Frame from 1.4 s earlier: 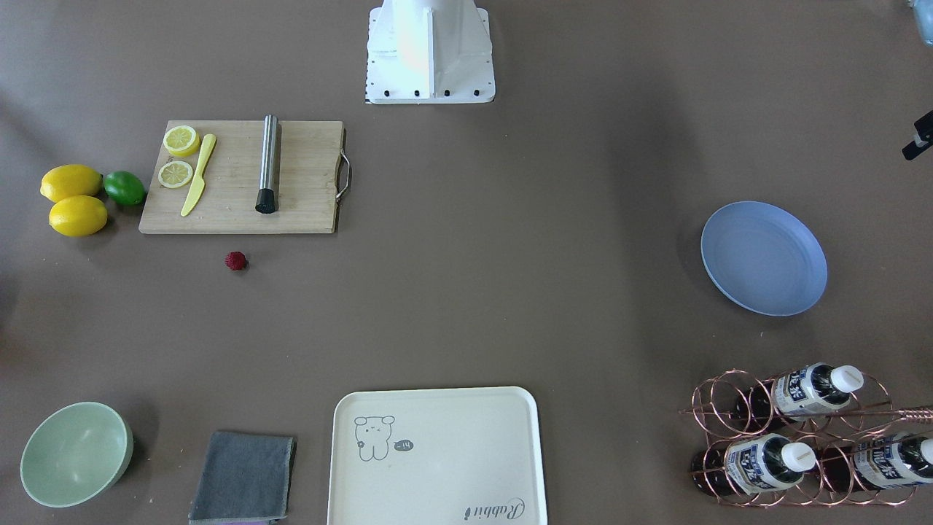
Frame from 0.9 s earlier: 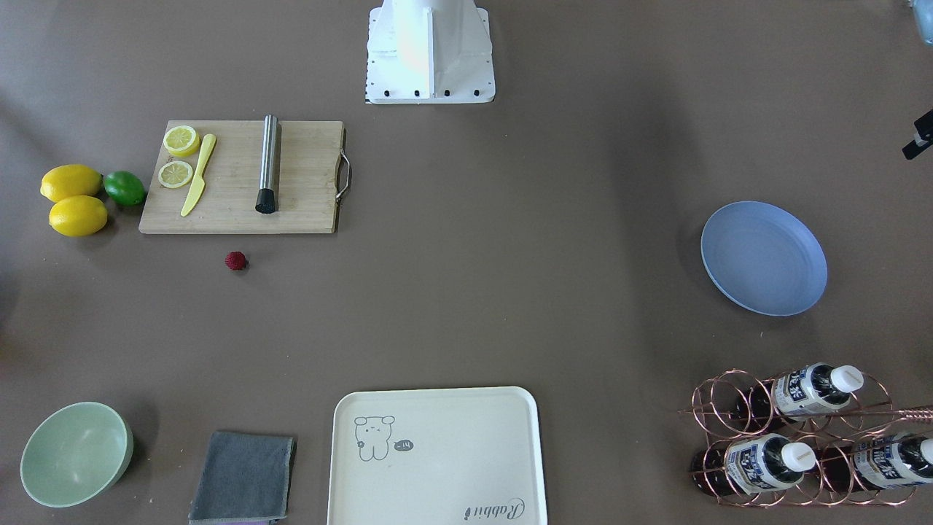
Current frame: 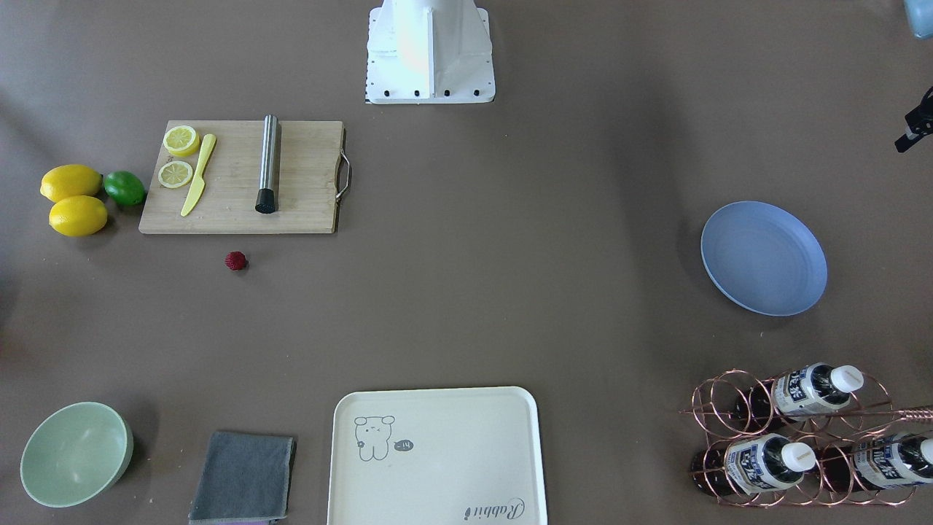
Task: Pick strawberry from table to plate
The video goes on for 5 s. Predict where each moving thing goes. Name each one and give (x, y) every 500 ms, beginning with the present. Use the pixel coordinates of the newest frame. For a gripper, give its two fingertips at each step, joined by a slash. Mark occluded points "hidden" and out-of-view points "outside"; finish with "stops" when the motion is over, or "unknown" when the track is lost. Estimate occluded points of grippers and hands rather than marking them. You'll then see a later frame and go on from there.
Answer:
robot's left gripper: outside/(900, 149) outside/(899, 146) outside/(902, 141) outside/(903, 140) outside/(902, 142) outside/(905, 169) (920, 226)/(869, 219) (863, 256)/(815, 248) (848, 262)/(804, 257) (844, 262)/(806, 258) (831, 262)/(812, 261)

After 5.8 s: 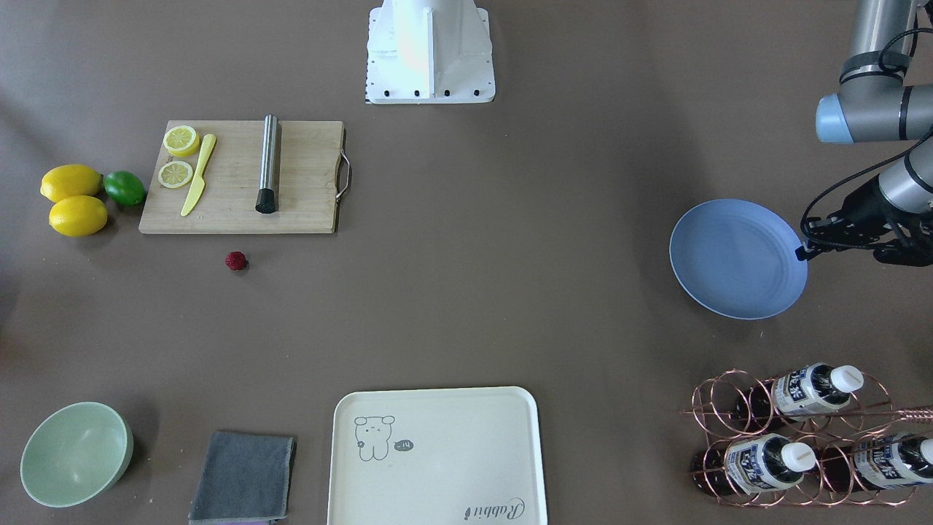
blue plate: (739, 258) (636, 249) (489, 226) (435, 205) (425, 204) stops
robot's left gripper: (799, 258)/(798, 257) (700, 248)/(698, 248) (556, 222)/(554, 222) (494, 201)/(492, 201) (485, 203)/(482, 202) (506, 208)/(473, 205) (549, 219)/(504, 215) (619, 239)/(573, 234) (637, 244)/(590, 239) stops
robot's right gripper: outside outside outside outside outside outside (55, 224)/outside (212, 240)/(160, 243) (257, 256)/(209, 259) (257, 262)/(220, 264) (250, 262)/(233, 263)

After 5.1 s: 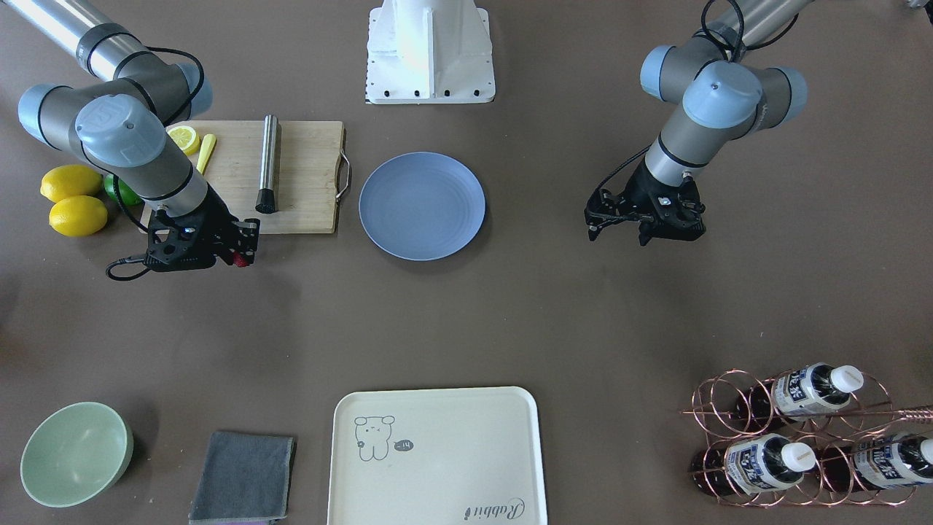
red strawberry: (239, 260) (329, 226) (418, 194) (421, 199) (423, 204) stops
robot's left gripper: (638, 242)/(592, 237) (669, 247)/(622, 242) (732, 255)/(682, 248) (741, 254)/(690, 247) (741, 254)/(690, 247) (740, 254)/(689, 247) (748, 252)/(696, 245) (815, 247)/(759, 239) (892, 232)/(833, 222) outside/(885, 203) outside
robot's right gripper: (252, 260)/(235, 261) (336, 223)/(319, 225) (427, 198)/(411, 200) (437, 203)/(422, 204) (433, 208)/(417, 208) (437, 211)/(401, 212) (403, 212)/(352, 212) (221, 230)/(164, 234) outside outside outside

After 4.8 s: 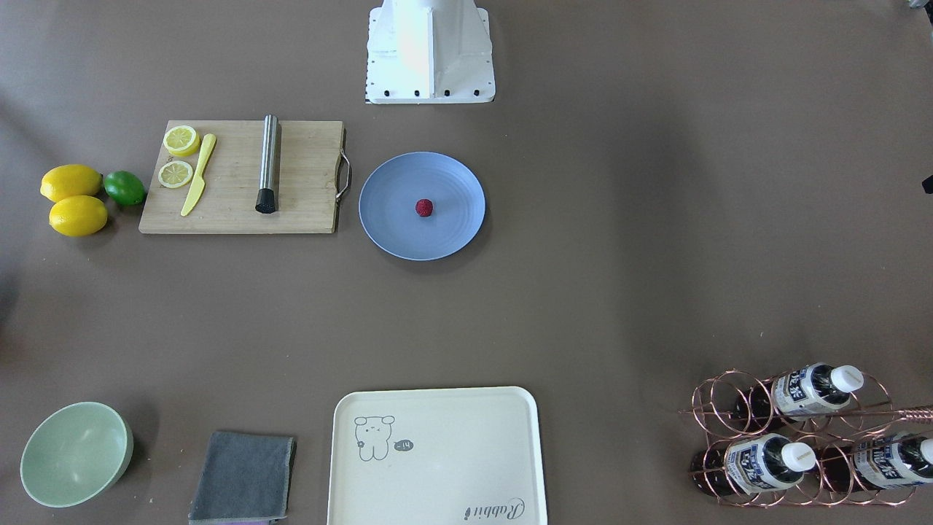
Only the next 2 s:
robot's left gripper: outside/(925, 191) outside outside stops

